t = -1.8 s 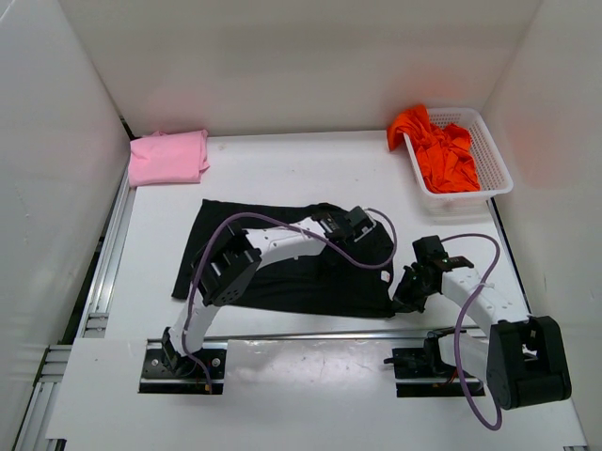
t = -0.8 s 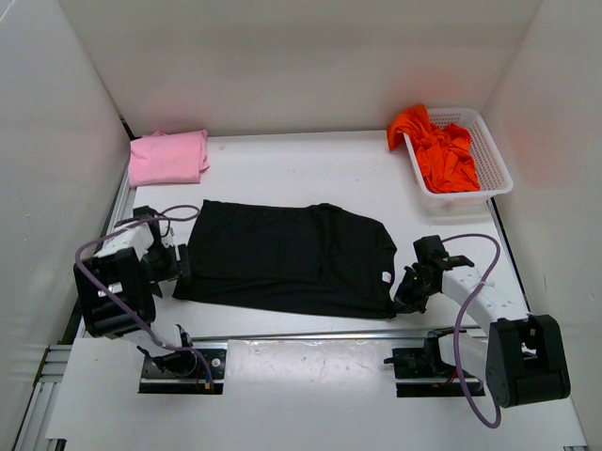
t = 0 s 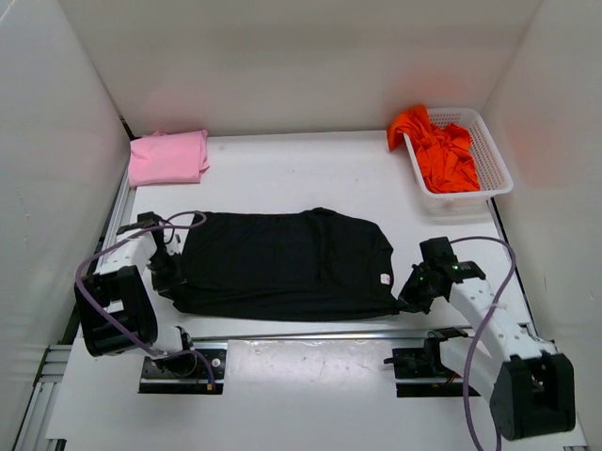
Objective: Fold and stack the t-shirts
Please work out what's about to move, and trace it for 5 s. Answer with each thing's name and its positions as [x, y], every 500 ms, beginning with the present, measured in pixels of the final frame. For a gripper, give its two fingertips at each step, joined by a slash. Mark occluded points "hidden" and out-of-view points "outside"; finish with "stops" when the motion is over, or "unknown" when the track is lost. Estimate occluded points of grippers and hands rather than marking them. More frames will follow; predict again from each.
black t-shirt: [287, 266] [287, 266] [287, 266] [287, 266] [287, 266] [287, 266] [287, 266] [287, 266] [288, 271] [289, 280] [289, 282]
robot's left gripper: [180, 300]/[183, 299] [151, 261]/[176, 254] [176, 208]/[194, 202] [189, 208]/[207, 202] [192, 214]/[209, 207] [197, 209]/[215, 203] [188, 212]/[209, 207] [189, 222]/[209, 219] [201, 230]/[201, 230] [194, 269]/[194, 269] [194, 268]/[194, 268]
robot's right gripper: [395, 307]/[395, 307] [388, 238]/[409, 253] [328, 192]/[345, 208] [317, 195]/[329, 209] [320, 206]/[329, 218] [323, 206]/[333, 217] [327, 216]/[327, 216] [330, 215]/[330, 215] [335, 225]/[335, 225] [353, 310]/[367, 311] [330, 230]/[353, 233]

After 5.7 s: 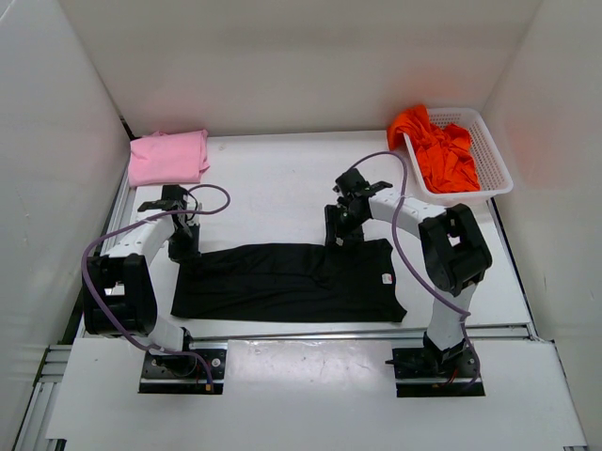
black t-shirt: [289, 282] [289, 282] [289, 281] [288, 271] [289, 281] [289, 286] [289, 263] [287, 267] [288, 276] stops
robot's left gripper: [194, 266]/[194, 266] [194, 267]/[194, 267] [189, 251]/[189, 251] [189, 223]/[189, 223] [183, 253]/[183, 253] [186, 263]/[186, 263] [191, 217]/[191, 217] [191, 223]/[191, 223] [188, 251]/[190, 251] [172, 261]/[195, 263] [213, 213]/[238, 221]
robot's right gripper: [326, 247]/[342, 248] [330, 250]/[335, 250] [345, 240]/[345, 240] [370, 206]/[370, 206] [376, 274]/[376, 274] [370, 289]/[370, 289] [366, 202]/[366, 202] [372, 223]/[372, 223] [367, 267]/[367, 267] [363, 267]/[363, 267] [347, 244]/[354, 248]

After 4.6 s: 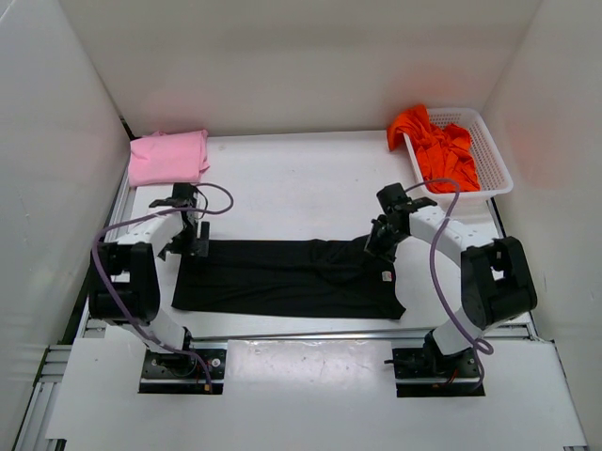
robot's left gripper: [167, 258]/[196, 260] [245, 224]/[264, 235] [324, 265]/[337, 283] [324, 270]/[336, 287] [328, 273]/[331, 277] [324, 267]/[337, 286] [334, 261]/[344, 276] [330, 269]/[332, 272] [327, 261]/[327, 261] [323, 277]/[324, 278] [308, 275]/[324, 297]
robot's right gripper: [362, 266]/[362, 266] [349, 240]/[357, 245] [355, 236]/[364, 243] [355, 252]/[364, 259] [354, 248]/[360, 253] [353, 248]/[358, 253] [353, 246]/[358, 250] [355, 248]/[355, 248] [361, 253]/[361, 253] [360, 288]/[360, 288] [363, 293]/[372, 298]

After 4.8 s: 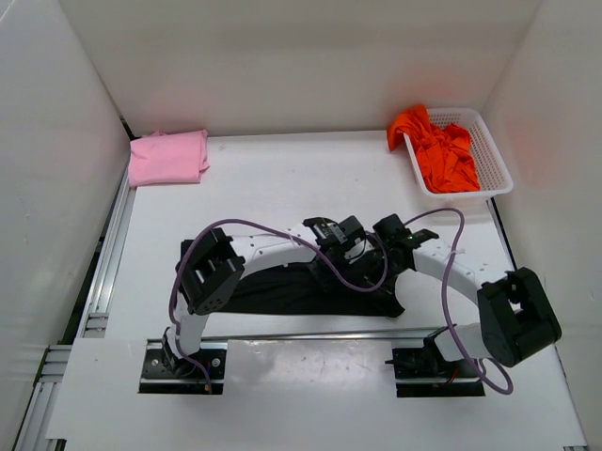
black t-shirt: [288, 275] [288, 275] [288, 275] [285, 263] [277, 243] [277, 243] [278, 247] [277, 251] [272, 256] stops
robot's left gripper: [316, 275]/[326, 289] [300, 267]/[318, 290] [187, 235]/[212, 238] [163, 248]/[190, 247] [171, 249]/[200, 249] [214, 237]/[235, 241] [220, 243]/[239, 248] [218, 256]/[237, 262] [208, 261]/[228, 268] [189, 273]/[210, 283] [176, 253]/[194, 257]
robot's right gripper: [357, 292]/[363, 296] [377, 263]/[386, 269] [373, 242]/[378, 244] [356, 216]/[361, 218] [342, 195]/[347, 199] [353, 210]/[359, 214] [357, 223]/[363, 227] stops

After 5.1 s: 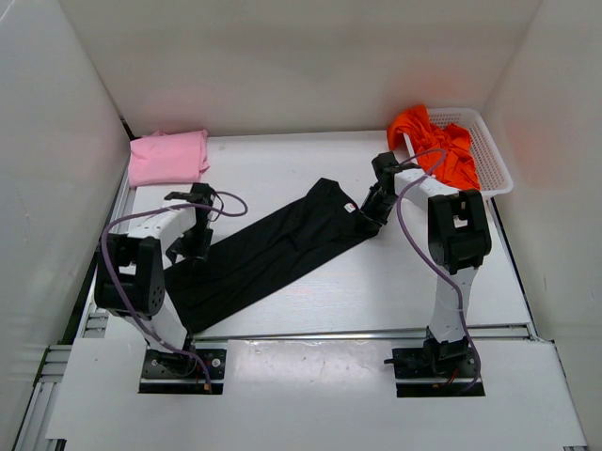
black t-shirt: [271, 256] [269, 259] [268, 261] [265, 260] [272, 235] [273, 234] [273, 234] [273, 234] [274, 232] [293, 233] [301, 233]
robot's left gripper: [175, 263]/[193, 268] [168, 281]/[187, 287] [170, 259]/[197, 265] [156, 270]/[183, 271] [176, 261]/[202, 262] [167, 255]/[195, 253] [142, 259]/[175, 252] [144, 259]/[177, 252] [143, 250]/[177, 244] [198, 247]/[228, 253] [239, 241]/[264, 260]
robot's right gripper: [357, 227]/[364, 231] [358, 229]/[365, 233] [366, 220]/[374, 224] [355, 223]/[362, 226] [345, 135]/[355, 148] [333, 186]/[351, 196] [267, 287]/[282, 294] [248, 310]/[261, 320] [257, 304]/[257, 304] [317, 302]/[317, 302] [327, 303]/[339, 305]

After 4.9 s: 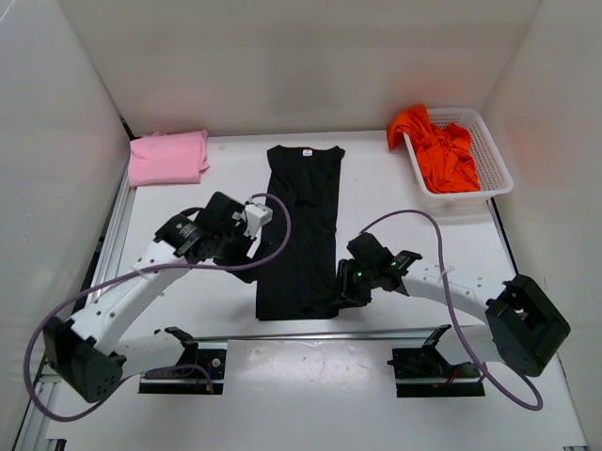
black t-shirt: [301, 233] [301, 233] [301, 233] [301, 235] [302, 214] [302, 204] [299, 199] [301, 196] stops
robot's left gripper: [232, 258]/[257, 274] [252, 289]/[270, 303] [255, 303]/[271, 315] [267, 311]/[268, 311] [273, 278]/[273, 278] [272, 226]/[272, 226] [260, 212]/[261, 212] [269, 198]/[269, 198] [256, 173]/[268, 174] [248, 229]/[264, 231] [260, 238]/[263, 238]
robot's right gripper: [328, 302]/[338, 305] [328, 306]/[341, 309] [331, 314]/[343, 316] [334, 314]/[334, 314] [324, 267]/[324, 267] [331, 223]/[331, 223] [327, 208]/[327, 208] [334, 199]/[335, 200] [336, 189]/[344, 196] [326, 238]/[342, 246] [325, 241]/[329, 243]

